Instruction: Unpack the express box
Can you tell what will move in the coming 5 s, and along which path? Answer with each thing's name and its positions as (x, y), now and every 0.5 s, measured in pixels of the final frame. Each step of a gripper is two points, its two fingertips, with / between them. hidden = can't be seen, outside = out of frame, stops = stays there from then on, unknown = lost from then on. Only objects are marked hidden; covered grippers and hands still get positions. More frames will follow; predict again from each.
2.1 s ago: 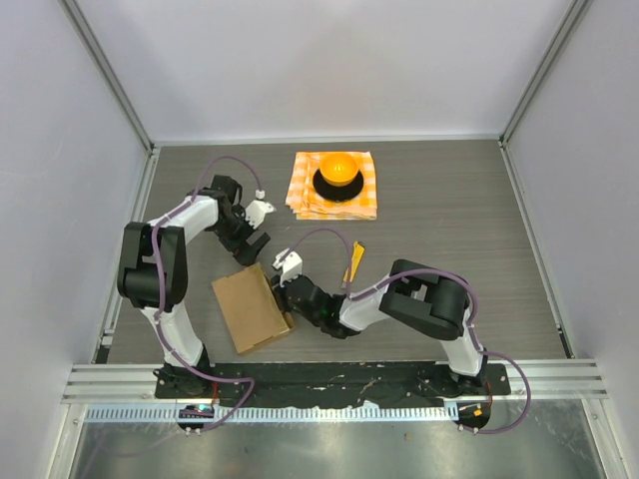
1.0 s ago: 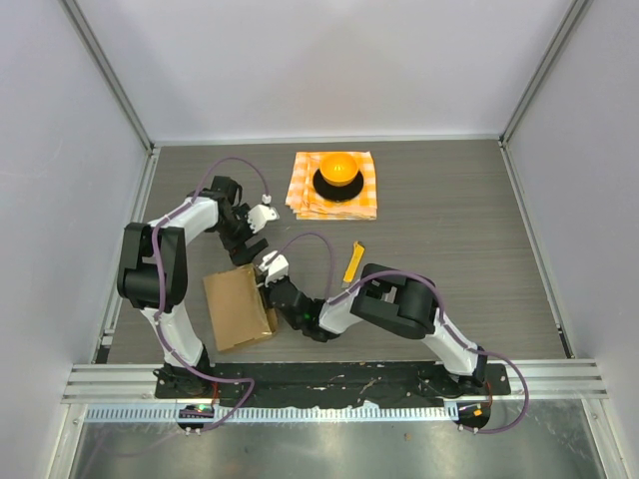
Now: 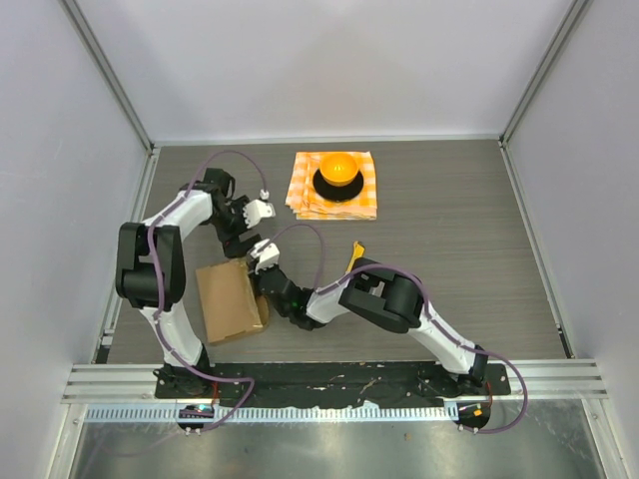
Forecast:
cardboard box: (232, 301) (249, 290) (256, 285) (255, 285) (249, 283) (247, 283) (250, 282) (254, 286) (259, 295) stops
robot's left gripper: (239, 231)/(246, 258) (227, 268)/(239, 286) (221, 263)/(236, 281) (219, 264)/(235, 283) (213, 262)/(229, 284) (214, 262)/(229, 285) (217, 262)/(232, 285) (221, 263)/(235, 286) (230, 274)/(240, 298) stops
robot's right gripper: (251, 265)/(251, 265) (282, 246)/(282, 246) (272, 256)/(272, 256) (270, 256)/(270, 256) (267, 251)/(271, 251) (270, 253)/(271, 253) (270, 253)/(270, 253) (276, 251)/(283, 253) (286, 266)/(290, 266) stops

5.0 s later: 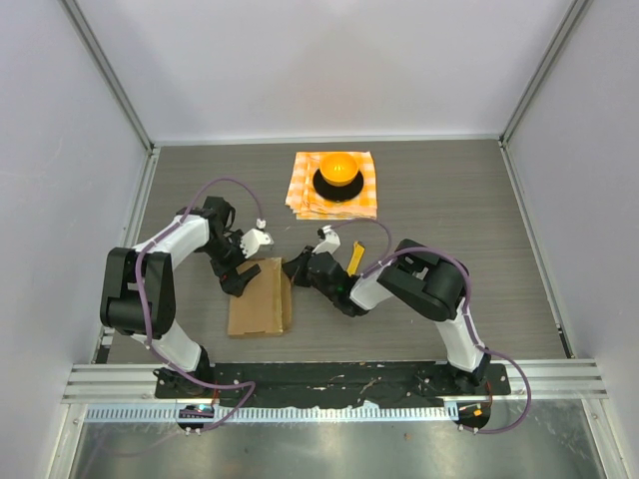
cardboard box: (260, 297) (271, 273) (287, 237) (295, 251) (294, 271) (292, 271) (292, 271) (291, 270) (291, 268) (287, 272) (287, 273)
robot's left gripper: (231, 275)/(241, 300) (232, 272)/(242, 295) (243, 252)/(253, 271) (248, 235)/(258, 242) (252, 253)/(265, 260) (252, 245)/(268, 252) (254, 247)/(269, 251) (256, 246)/(270, 249) (252, 244)/(270, 254) (233, 289)/(249, 303) (237, 256)/(247, 272)
robot's right gripper: (286, 266)/(286, 266) (289, 264)/(289, 264) (283, 198)/(283, 198) (282, 216)/(282, 216) (276, 229)/(276, 229) (271, 232)/(271, 232) (271, 232)/(271, 232) (267, 233)/(267, 233) (272, 229)/(272, 228) (281, 211)/(281, 211) (288, 226)/(288, 226)

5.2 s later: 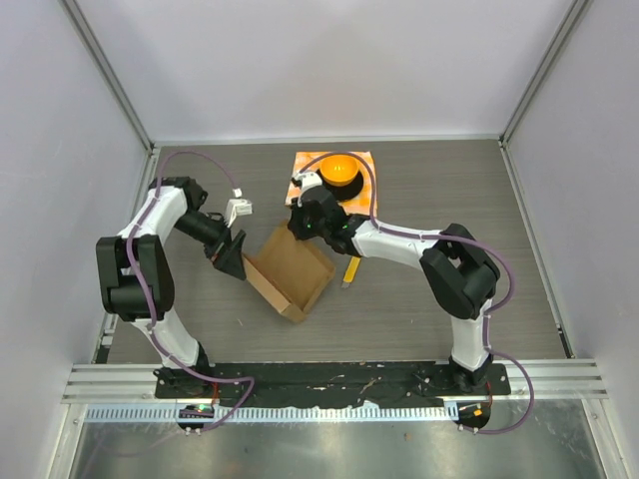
cardboard box: (288, 272) (287, 275) (288, 274) (285, 280) (282, 285) (282, 284) (287, 280) (291, 272) (281, 273) stops
reddish-brown flat pad: hidden (279, 283) (283, 282) (280, 287) (276, 292) (275, 291) (280, 293) (285, 292) (275, 293) stops
robot's left gripper: (238, 263)/(247, 277) (236, 277)/(244, 291) (226, 261)/(234, 280) (248, 253)/(258, 273) (245, 237)/(262, 256) (252, 242)/(264, 254) (259, 248)/(259, 249) (253, 253)/(253, 253) (244, 250)/(245, 250) (238, 253)/(239, 253) (238, 254)/(238, 254)
robot's right gripper: (289, 227)/(289, 227) (271, 211)/(271, 211) (273, 220)/(273, 220) (261, 228)/(261, 227) (259, 228)/(259, 228) (258, 227)/(258, 227) (258, 225)/(258, 225) (278, 207)/(292, 199) (291, 252)/(307, 245) (290, 280)/(308, 276) (283, 289)/(302, 286)

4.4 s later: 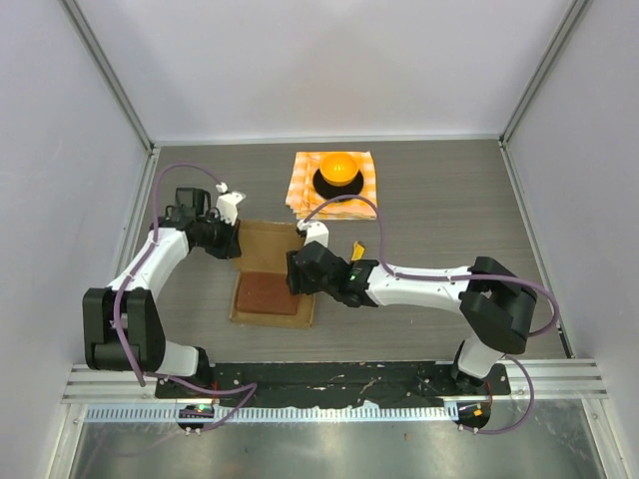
cardboard box: (274, 274) (276, 273) (278, 272) (277, 272) (274, 270) (273, 269) (270, 267) (272, 254) (282, 237) (283, 244) (284, 251)
reddish-brown flat pad: (268, 293) (271, 293) (274, 292) (273, 292) (270, 290) (292, 280) (340, 270) (392, 272) (396, 278) stops
yellow utility knife: (353, 264) (353, 264) (353, 264) (353, 264) (353, 264) hidden hidden (364, 258) stops
robot's left gripper: (239, 252)/(240, 252) (238, 254)/(239, 254) (239, 254)/(239, 254) (239, 254)/(240, 254) (237, 252)/(238, 252) (237, 252)/(237, 253) (234, 249)/(234, 250) (233, 246)/(233, 246) (237, 235)/(241, 237) (234, 243)/(255, 258) (228, 225)/(248, 243)
robot's right gripper: (289, 281)/(307, 276) (284, 286)/(303, 284) (285, 296)/(304, 294) (285, 296)/(305, 294) (292, 291)/(292, 291) (296, 277)/(296, 277) (367, 274)/(367, 274) (417, 280)/(417, 280) (403, 287)/(423, 301) (393, 270)/(416, 286) (365, 239)/(399, 251)

